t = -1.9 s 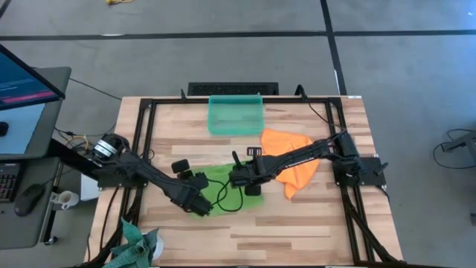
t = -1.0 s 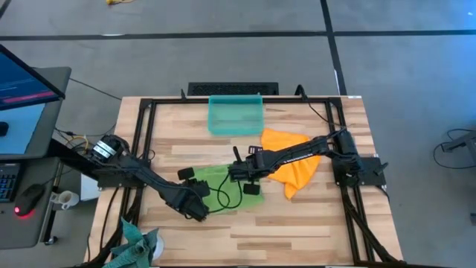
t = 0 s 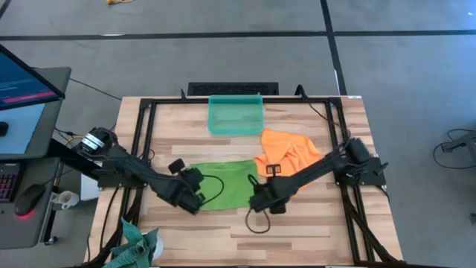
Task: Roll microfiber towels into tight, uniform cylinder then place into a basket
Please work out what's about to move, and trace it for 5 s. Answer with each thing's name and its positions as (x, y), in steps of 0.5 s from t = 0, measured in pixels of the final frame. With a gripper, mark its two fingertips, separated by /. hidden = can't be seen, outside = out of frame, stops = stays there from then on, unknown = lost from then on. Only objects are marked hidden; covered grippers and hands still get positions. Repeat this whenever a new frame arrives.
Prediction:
green microfiber towel: (222, 185) (222, 185) (222, 185) (222, 185) (226, 190) (229, 194) (229, 194) (228, 192) (227, 190) (224, 180) (223, 177)
orange microfiber towel: (287, 159) (287, 159) (287, 159) (287, 159) (288, 159) (289, 159) (289, 159) (289, 159) (289, 159) (297, 151) (299, 150)
robot's left gripper: (195, 174)/(198, 179) (201, 171)/(204, 175) (206, 174)/(208, 178) (204, 176)/(206, 180) (204, 171)/(206, 176) (204, 167)/(207, 171) (210, 178)/(212, 183) (215, 193)/(215, 198) (207, 186)/(208, 191) (201, 163)/(204, 167) (230, 179)/(231, 184)
robot's right gripper: (273, 187)/(272, 182) (253, 182)/(254, 176) (244, 193)/(244, 188) (248, 200)/(248, 194) (257, 209)/(258, 204) (260, 218)/(260, 213) (265, 215)/(265, 210) (272, 183)/(273, 177) (284, 174)/(287, 170) (304, 157)/(308, 154) (285, 164)/(289, 161)

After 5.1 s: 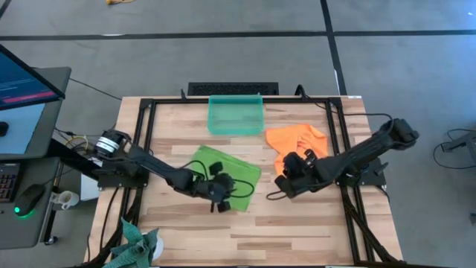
green microfiber towel: (223, 177) (223, 181) (221, 195) (219, 196) (219, 196) (226, 193) (231, 191) stops
robot's left gripper: (236, 183)/(237, 189) (240, 199)/(240, 204) (219, 222)/(218, 228) (211, 190)/(211, 196) (211, 176)/(211, 181) (223, 172)/(222, 177) (239, 170)/(238, 175) (232, 174)/(231, 180) (218, 183)/(218, 189) (218, 204)/(216, 211) (219, 207)/(218, 214)
robot's right gripper: (282, 166)/(286, 162) (280, 163)/(284, 159) (280, 163)/(284, 159) (278, 165)/(282, 161) (279, 165)/(282, 162) (279, 165)/(282, 162) (279, 161)/(283, 158) (279, 163)/(283, 159) (271, 172)/(274, 167) (258, 196)/(259, 189) (252, 202)/(252, 195)

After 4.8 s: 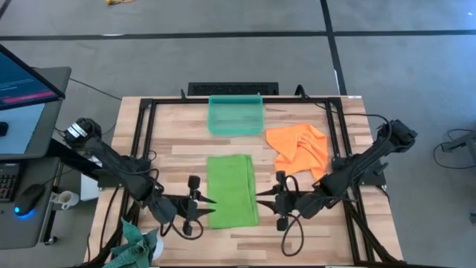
green microfiber towel: (232, 191) (232, 191) (232, 191) (232, 191) (232, 191) (232, 191) (232, 191) (232, 191) (233, 192) (235, 201) (238, 209)
robot's left gripper: (217, 203)/(216, 210) (220, 206)/(219, 212) (221, 206)/(220, 212) (215, 218)/(213, 228) (214, 221)/(211, 230) (215, 218)/(213, 227) (217, 215)/(215, 225) (218, 218)/(217, 222) (218, 219)/(218, 219) (217, 226)/(217, 226) (216, 231)/(216, 231)
robot's right gripper: (256, 201)/(256, 195) (251, 206)/(251, 199) (252, 214)/(251, 204) (247, 229)/(244, 216) (247, 232)/(245, 220) (253, 230)/(251, 218) (255, 230)/(253, 218) (255, 225)/(254, 215) (254, 221)/(254, 219) (254, 233)/(254, 232) (258, 253)/(258, 252)

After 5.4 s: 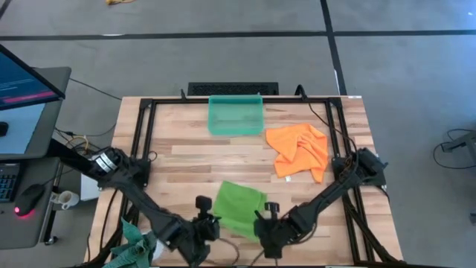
green microfiber towel: (239, 211) (239, 207) (239, 203) (239, 199) (238, 199) (238, 199) (240, 198) (240, 196) (235, 188) (231, 181) (230, 182)
robot's left gripper: (221, 218)/(221, 218) (221, 196)/(221, 197) (222, 191)/(222, 191) (221, 188)/(221, 193) (215, 184)/(216, 189) (219, 191)/(220, 196) (221, 193)/(222, 198) (226, 200)/(226, 206) (218, 180)/(218, 186) (223, 169)/(223, 174) (236, 196)/(236, 202)
robot's right gripper: (262, 232)/(262, 232) (263, 209)/(263, 208) (262, 199)/(262, 198) (260, 193)/(260, 193) (260, 192)/(260, 191) (257, 190)/(259, 183) (269, 193)/(271, 185) (275, 187)/(276, 182) (275, 170)/(278, 165) stops

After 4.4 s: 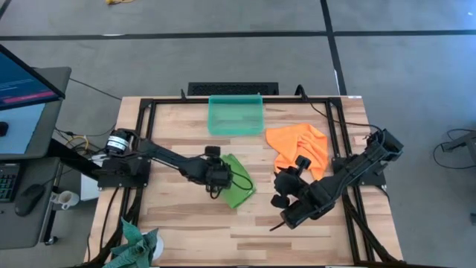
robot's left gripper: (220, 163)/(220, 168) (237, 195)/(237, 201) (233, 198)/(233, 204) (227, 198)/(226, 203) (218, 173)/(220, 178) (231, 166)/(232, 170) (242, 169)/(242, 174) (235, 169)/(236, 175) (220, 204)/(219, 210) (224, 206)/(223, 211) (224, 199)/(223, 209)
robot's right gripper: (275, 172)/(278, 167) (274, 173)/(277, 168) (273, 173)/(277, 167) (274, 168)/(277, 163) (274, 175)/(277, 170) (272, 172)/(275, 167) (272, 172)/(275, 167) (273, 176)/(275, 170) (263, 199)/(264, 193) (252, 208)/(251, 203) (248, 211)/(248, 203)

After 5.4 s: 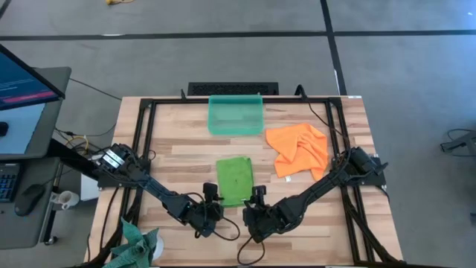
robot's left gripper: (224, 199)/(223, 209) (223, 201)/(222, 211) (225, 194)/(224, 204) (225, 196)/(224, 202) (224, 200)/(224, 200) (221, 201)/(221, 201) (221, 202)/(221, 203) (219, 201)/(219, 201) (219, 201)/(219, 201) (221, 199)/(221, 199) (217, 203)/(217, 203)
robot's right gripper: (247, 213)/(247, 201) (247, 213)/(247, 200) (247, 213)/(246, 200) (250, 213)/(249, 201) (248, 212)/(247, 200) (246, 214)/(244, 202) (246, 213)/(245, 201) (248, 208)/(247, 197) (245, 208)/(244, 196) (244, 204)/(244, 198) (244, 212)/(244, 211)

